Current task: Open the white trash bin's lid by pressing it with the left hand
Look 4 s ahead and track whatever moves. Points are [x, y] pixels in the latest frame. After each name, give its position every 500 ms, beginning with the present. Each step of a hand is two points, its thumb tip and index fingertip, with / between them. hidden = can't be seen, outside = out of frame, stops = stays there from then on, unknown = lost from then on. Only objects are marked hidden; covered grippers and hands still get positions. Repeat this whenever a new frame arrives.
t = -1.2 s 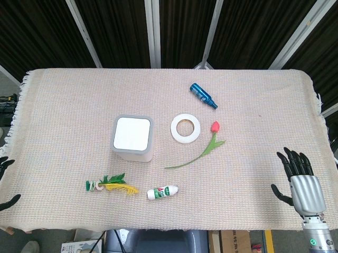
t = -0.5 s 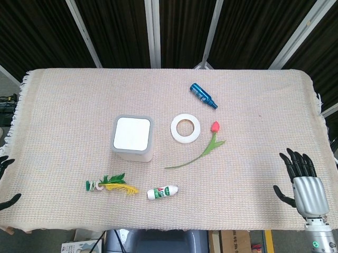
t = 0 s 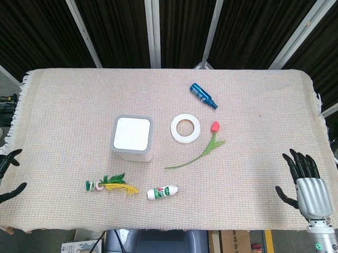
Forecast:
left robot hand: [26, 183]/[22, 150] [64, 162]/[73, 138] [90, 158]/[105, 139] [111, 160]/[125, 144] [120, 160]/[133, 144] [119, 159]/[133, 142] [100, 163]/[111, 132] [65, 176]/[68, 141] [27, 192]/[20, 154]

